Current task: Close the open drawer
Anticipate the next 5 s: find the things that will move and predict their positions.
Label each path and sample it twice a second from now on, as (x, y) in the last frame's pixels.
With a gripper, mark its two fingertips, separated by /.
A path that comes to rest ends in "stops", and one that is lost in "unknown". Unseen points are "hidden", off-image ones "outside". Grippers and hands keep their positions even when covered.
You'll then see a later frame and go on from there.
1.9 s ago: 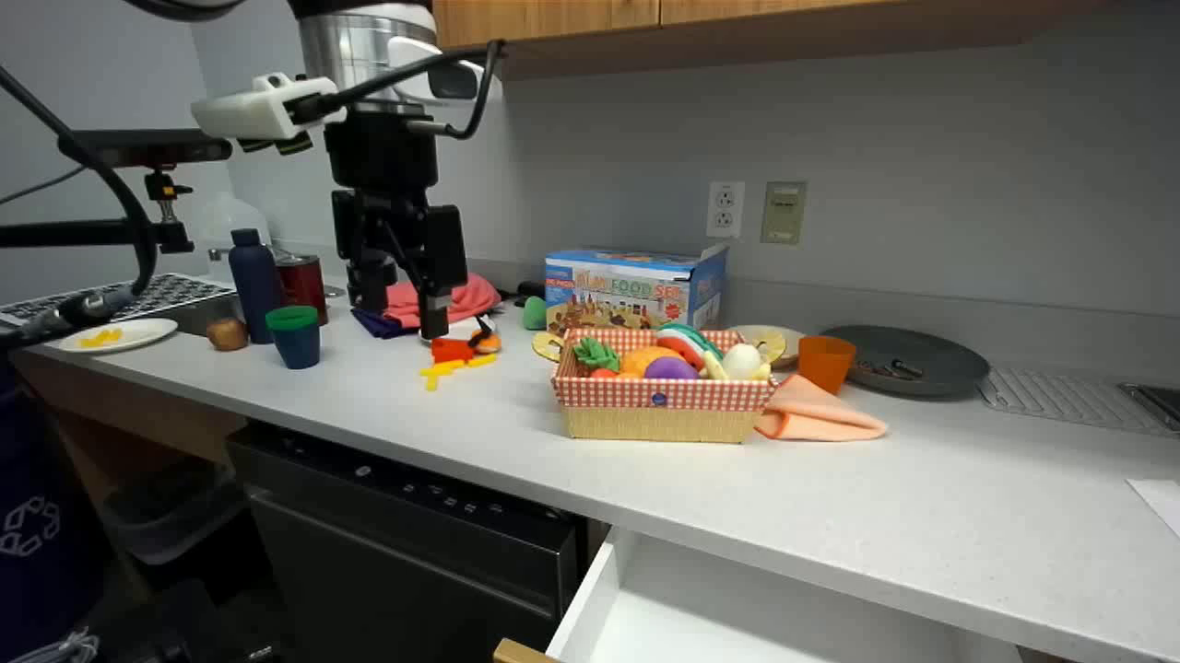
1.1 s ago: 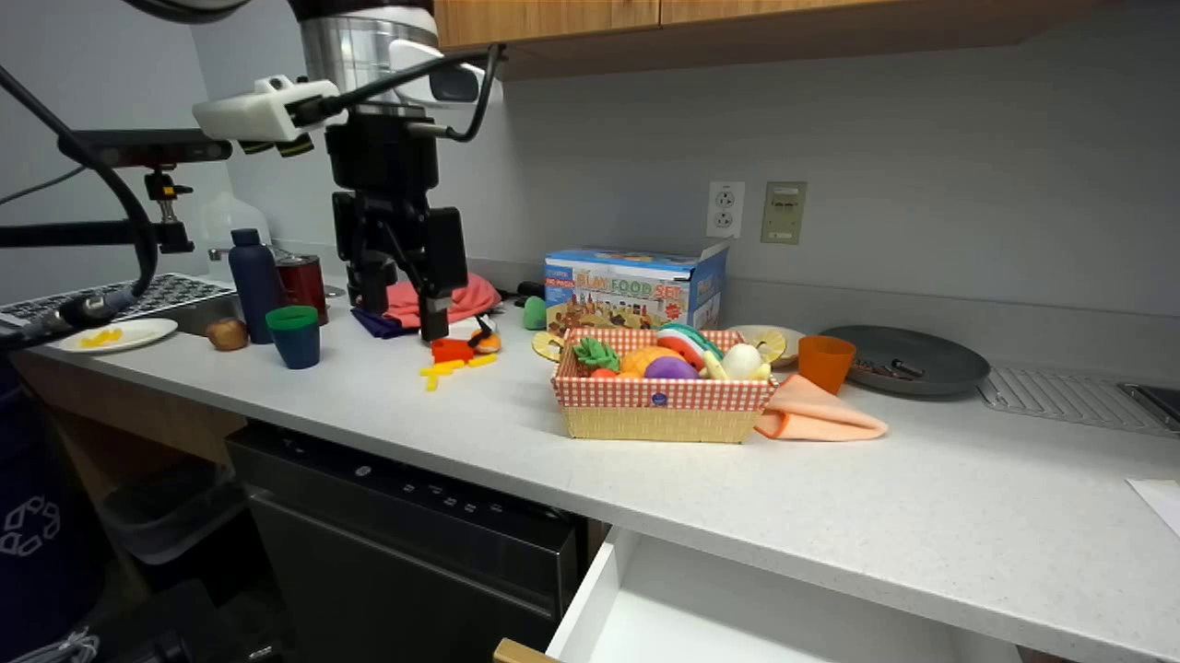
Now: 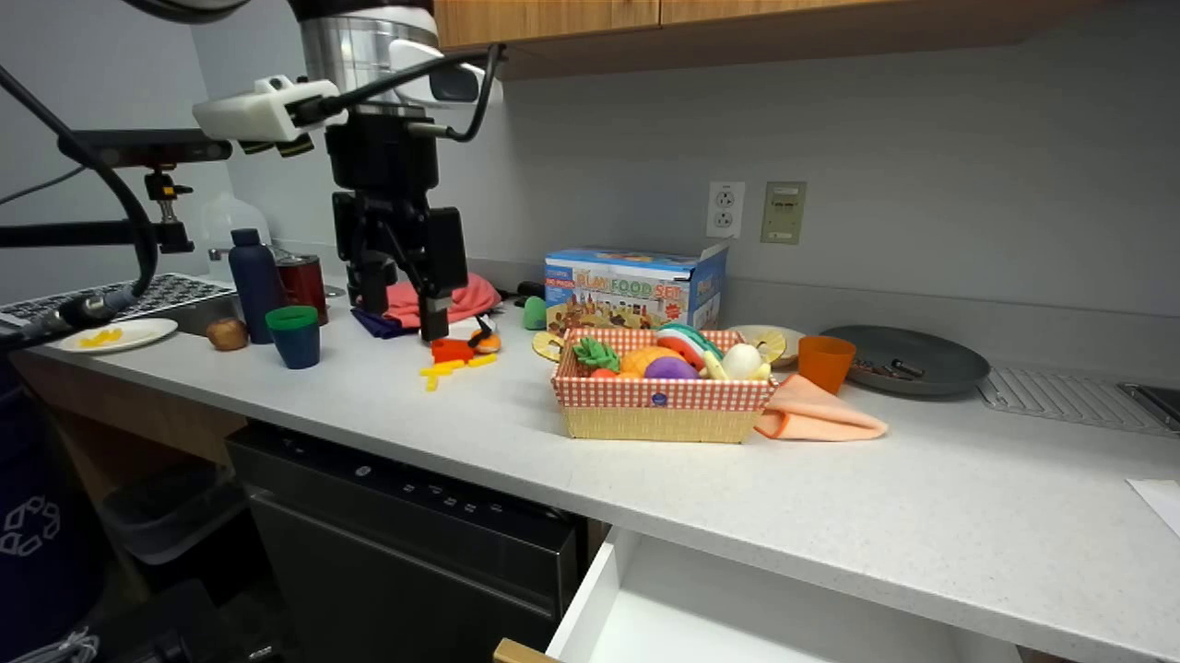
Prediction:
black robot gripper: (374, 311)/(435, 339) (374, 311)/(435, 339) (374, 311)/(435, 339) (374, 311)/(435, 339) (380, 319)/(442, 349) (423, 377)/(493, 427) (467, 436)/(545, 506) (508, 491)/(592, 576) (540, 532)/(627, 622) outside outside

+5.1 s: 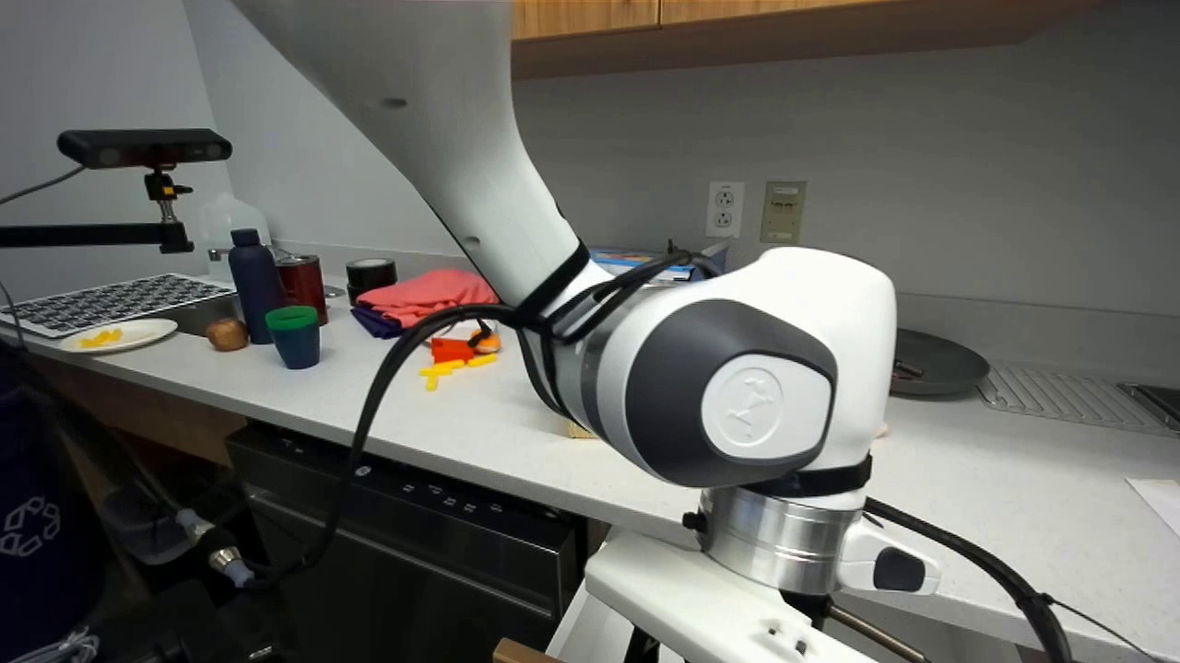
black robot gripper: outside outside outside outside outside (715, 601)/(820, 645) (705, 578)/(811, 617) (644, 522)/(746, 553) (593, 484)/(690, 509) (576, 484)/(673, 509) (564, 484)/(660, 510)

